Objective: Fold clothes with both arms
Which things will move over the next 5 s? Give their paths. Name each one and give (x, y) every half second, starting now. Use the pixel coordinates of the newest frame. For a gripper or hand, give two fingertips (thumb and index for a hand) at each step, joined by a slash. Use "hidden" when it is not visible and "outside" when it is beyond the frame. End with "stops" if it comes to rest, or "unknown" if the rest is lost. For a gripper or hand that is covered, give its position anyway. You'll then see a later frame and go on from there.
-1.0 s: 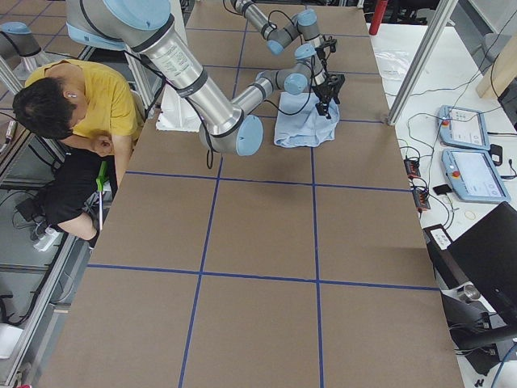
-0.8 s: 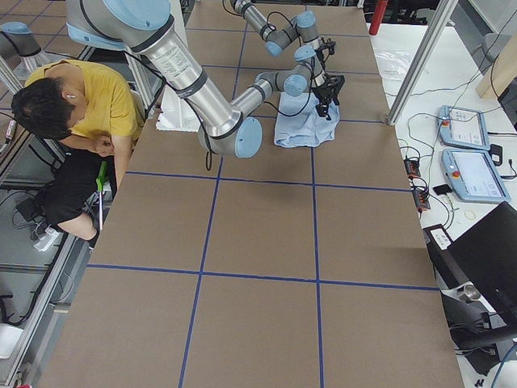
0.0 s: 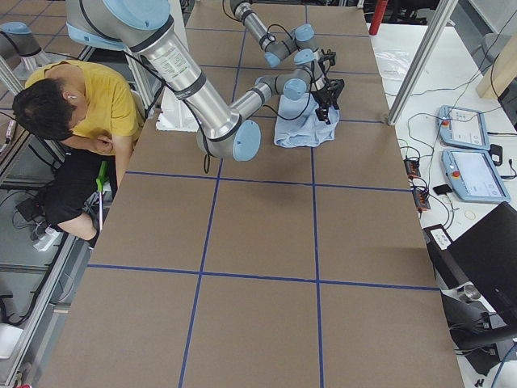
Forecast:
robot's left gripper: (327, 91)/(325, 98) (325, 98)/(325, 98) (330, 96)/(330, 96) (337, 96)/(337, 96) (338, 91)/(337, 95) (333, 58)/(328, 66) (328, 20)/(320, 29) outside/(311, 6) outside outside/(293, 0) outside
robot's right gripper: (337, 110)/(329, 124) (337, 111)/(329, 125) (336, 111)/(329, 125) (336, 112)/(329, 125) (336, 111)/(329, 125) (339, 122)/(334, 137) (341, 167)/(343, 187) (321, 233)/(329, 259) (274, 274)/(277, 305) (277, 264)/(278, 294) (274, 264)/(274, 293)

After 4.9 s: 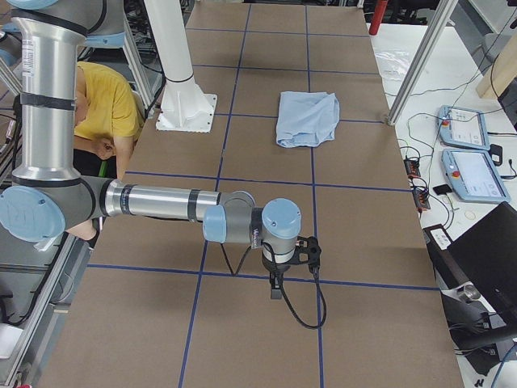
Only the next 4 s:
human hand: (111, 143)/(113, 153) (112, 148)/(113, 158) (113, 153)/(113, 163) (114, 157)/(112, 167) outside outside outside outside (94, 116)/(99, 133)
robot's right gripper: (275, 263)/(275, 293) (272, 265)/(272, 294) (262, 270)/(262, 299) (267, 259)/(266, 288) (269, 250)/(266, 278) stops

